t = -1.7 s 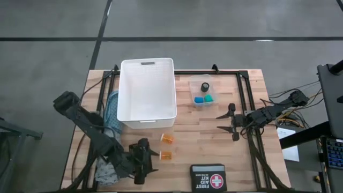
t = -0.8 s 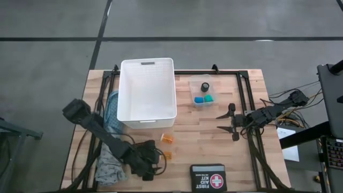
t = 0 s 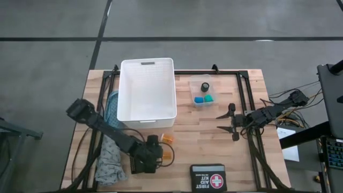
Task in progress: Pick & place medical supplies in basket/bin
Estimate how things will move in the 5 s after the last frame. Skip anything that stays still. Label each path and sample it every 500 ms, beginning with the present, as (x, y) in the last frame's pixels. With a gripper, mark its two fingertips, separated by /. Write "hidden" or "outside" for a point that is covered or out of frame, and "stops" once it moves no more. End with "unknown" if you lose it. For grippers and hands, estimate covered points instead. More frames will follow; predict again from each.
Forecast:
orange pill bottle with white cap: (166, 155) (166, 155) (166, 155) (166, 155) (166, 155) hidden hidden hidden (140, 160) stops
robot's left gripper: (162, 150)/(161, 162) (161, 151)/(160, 162) (161, 151)/(161, 161) (161, 152)/(160, 160) (161, 152)/(160, 160) (147, 149)/(148, 158) (129, 147)/(130, 156) (123, 145)/(125, 153) (126, 145)/(127, 154) (128, 147)/(129, 155) (129, 146)/(131, 156)

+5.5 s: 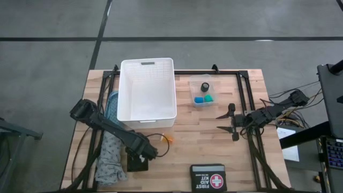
robot's left gripper: (129, 147)/(131, 157) (139, 141)/(142, 151) (162, 142)/(162, 154) (161, 136)/(161, 148) (159, 134)/(160, 146) (152, 137)/(156, 148) (151, 130)/(155, 140) (150, 121)/(155, 130) (156, 130)/(159, 140) (164, 130)/(165, 140) (166, 132)/(167, 142)

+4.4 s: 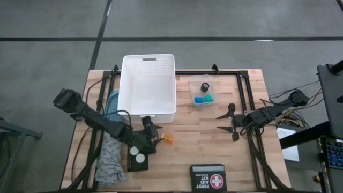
orange pill bottle with white cap: (167, 138) (167, 138) (167, 138) (167, 139) (168, 141) (171, 146) stops
robot's left gripper: (163, 128)/(164, 138) (167, 133)/(168, 143) (164, 133)/(165, 143) (163, 133)/(164, 143) (164, 135)/(165, 145) (166, 142)/(166, 152) (166, 141)/(165, 151) (168, 141)/(166, 151) (168, 144)/(166, 154) stops

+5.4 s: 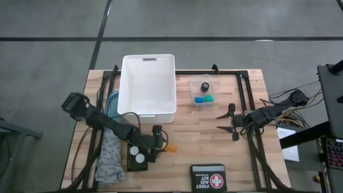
orange pill bottle with white cap: (170, 148) (155, 140) (138, 151) hidden hidden hidden hidden (129, 167) (130, 166) (133, 165) (133, 165)
robot's left gripper: (168, 143)/(166, 151) (152, 135)/(152, 144) (132, 146)/(134, 154) (121, 162)/(126, 168) (122, 162)/(128, 169) (126, 161)/(130, 168) (126, 161)/(131, 167) (126, 162)/(131, 169) (127, 163)/(132, 170) (127, 163)/(134, 171) (129, 162)/(135, 170)

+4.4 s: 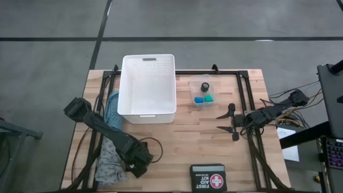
robot's left gripper: (127, 163)/(133, 171) (128, 163)/(134, 172) (142, 154)/(146, 164) (148, 140)/(150, 151) (127, 134)/(135, 138) (105, 139)/(115, 142) (103, 141)/(114, 143) (100, 148)/(112, 149) (102, 148)/(114, 150) (100, 147)/(116, 149) (102, 147)/(116, 149)

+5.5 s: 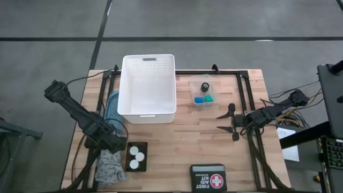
gray patterned cloth: (110, 159) (110, 159) (110, 159) (110, 159) (110, 159) (110, 159) (110, 160) (109, 162) (107, 164) (105, 165) (103, 166)
robot's left gripper: (103, 149)/(117, 150) (105, 148)/(120, 149) (110, 151)/(124, 151) (114, 151)/(127, 151) (113, 151)/(127, 151) (112, 150)/(126, 150) (102, 151)/(116, 152) (106, 151)/(120, 151) (104, 150)/(118, 151) (103, 151)/(116, 152) (106, 153)/(113, 154)

